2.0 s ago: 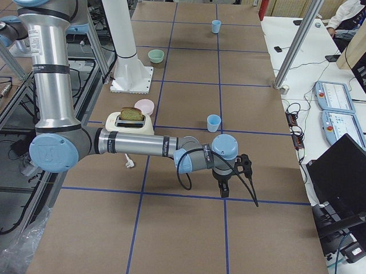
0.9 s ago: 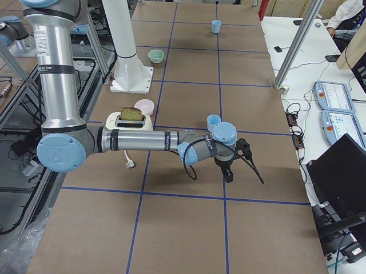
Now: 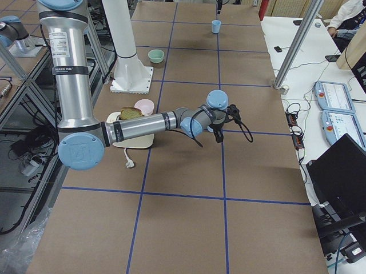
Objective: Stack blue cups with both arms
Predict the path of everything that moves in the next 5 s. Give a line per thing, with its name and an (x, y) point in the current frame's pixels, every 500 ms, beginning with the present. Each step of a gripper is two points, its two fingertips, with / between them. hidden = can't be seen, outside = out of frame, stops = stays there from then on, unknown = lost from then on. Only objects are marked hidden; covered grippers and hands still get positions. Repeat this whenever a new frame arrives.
light blue cup: (214, 123) (214, 123) (214, 123) (214, 123) (214, 123) (214, 123) (214, 123) (214, 123) (214, 123) (214, 123) (215, 116)
light blue cup: (216, 27) (216, 27) (216, 27) (216, 27) (217, 27) (218, 25) (218, 27) (215, 36) (212, 43) (209, 49) (207, 56)
robot's left gripper: (219, 10)/(219, 14) (219, 14)/(219, 19) (217, 18)/(217, 21) (216, 20)/(216, 23) (216, 22)/(216, 23) (216, 22)/(216, 22) (219, 21)/(219, 21) (214, 30)/(215, 30) (209, 41)/(209, 41) (206, 47)/(207, 47) (205, 51)/(205, 51)
robot's right gripper: (212, 124)/(218, 139) (212, 116)/(216, 131) (211, 115)/(216, 129) (209, 114)/(214, 127) (207, 115)/(211, 128) (208, 118)/(213, 130) (214, 118)/(219, 129) (215, 120)/(219, 130) (214, 123)/(216, 128) (215, 127)/(215, 128) (218, 124)/(219, 125)

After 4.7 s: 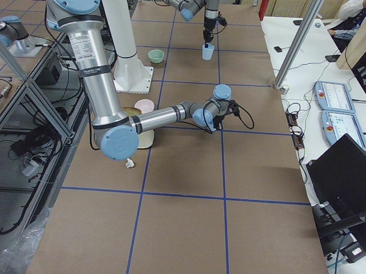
light blue cup: (214, 123) (216, 109) (218, 94) (221, 79) (216, 73) (211, 67) (206, 67) (203, 69) (203, 72) (203, 75) (202, 76)
light blue cup: (208, 52) (206, 60) (204, 68) (202, 77) stops
robot's left gripper: (206, 48)/(206, 48) (202, 55)/(203, 55) (201, 66)/(201, 66) (201, 71)/(201, 71) (201, 72)/(202, 73) (203, 61)/(206, 66) (207, 50)/(209, 56) (208, 48)/(210, 54) (208, 48)/(210, 54) (209, 47)/(211, 53) (215, 36)/(216, 41)
robot's right gripper: (216, 127)/(216, 128) (223, 117)/(223, 118) (227, 100)/(227, 101) (223, 83)/(223, 83) (217, 74)/(217, 74) (211, 69)/(211, 69) (206, 68)/(206, 68) (204, 70)/(204, 71) (203, 72)/(203, 72) (206, 69)/(207, 74) (225, 76)/(229, 86)

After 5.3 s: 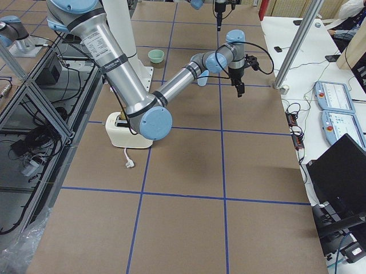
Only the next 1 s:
robot's left gripper: (219, 27)/(219, 31) (221, 11)/(219, 16) (221, 1)/(219, 6)
robot's right gripper: (233, 86)/(239, 96) (235, 115)/(239, 129) (228, 148)/(229, 166)

